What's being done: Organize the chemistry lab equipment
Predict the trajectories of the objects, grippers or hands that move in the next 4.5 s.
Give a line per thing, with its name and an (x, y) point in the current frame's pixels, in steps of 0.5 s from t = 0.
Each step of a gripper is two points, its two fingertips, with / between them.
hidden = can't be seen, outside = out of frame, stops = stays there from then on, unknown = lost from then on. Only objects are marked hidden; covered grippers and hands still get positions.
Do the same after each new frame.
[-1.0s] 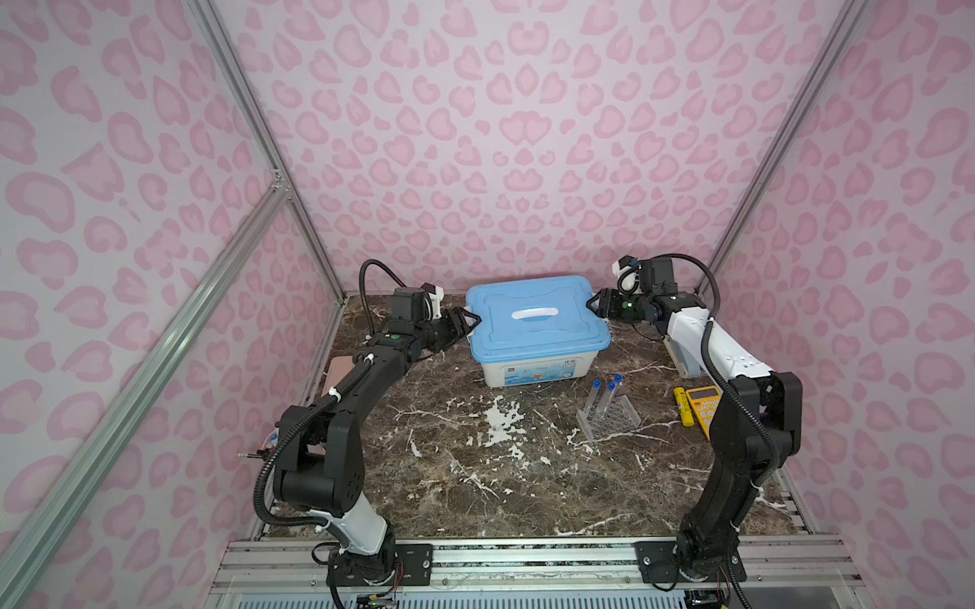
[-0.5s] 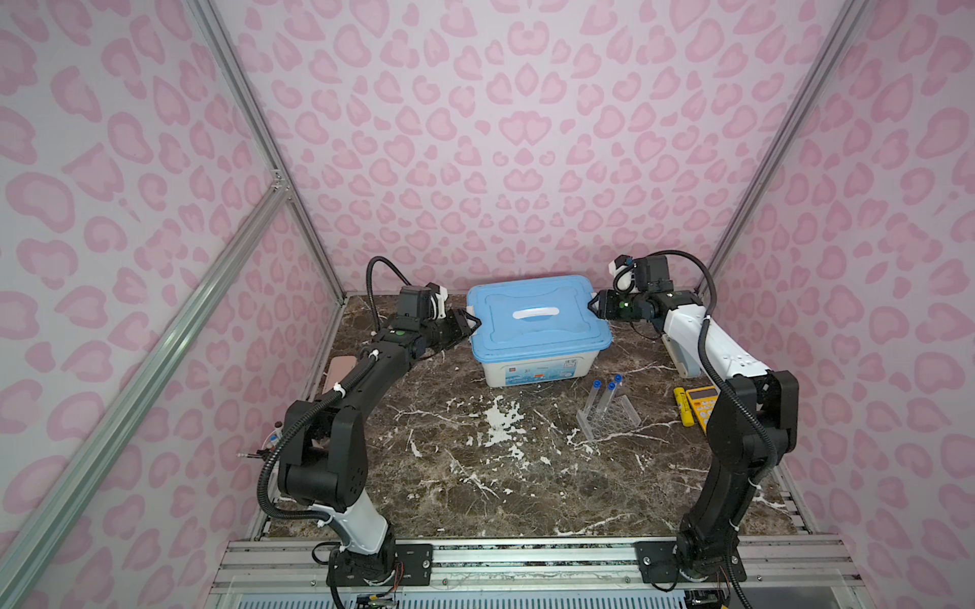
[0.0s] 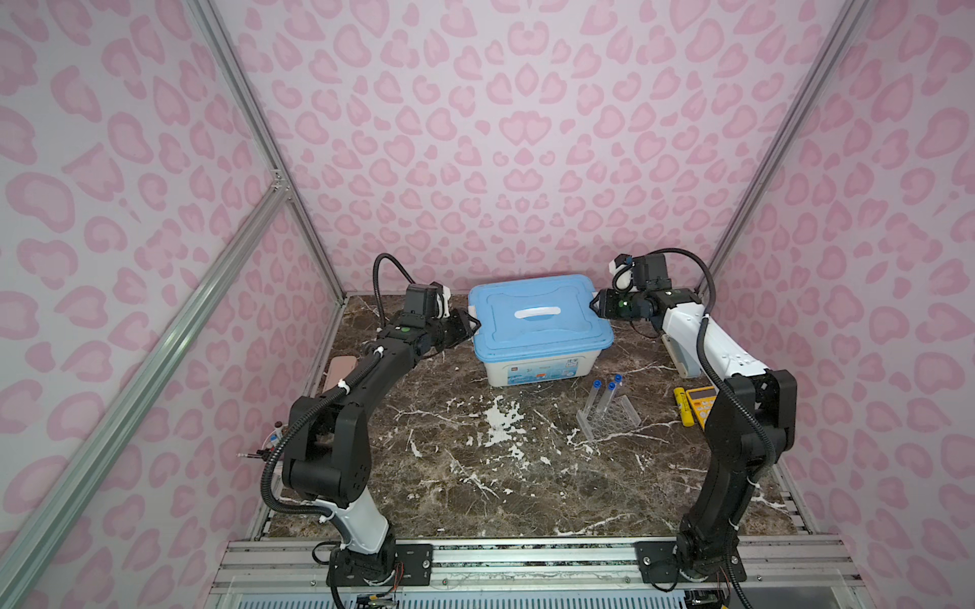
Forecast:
robot's left gripper: (473, 330)/(482, 324) (470, 330)/(488, 319) (440, 332)/(467, 315) (381, 359)/(419, 347) (366, 375)/(405, 366) stops
robot's right gripper: (588, 305)/(602, 307) (587, 305)/(602, 306) (615, 300)/(637, 305) (652, 347)/(686, 352) (652, 375)/(685, 380) (649, 377)/(684, 382) (648, 370)/(684, 374) stops

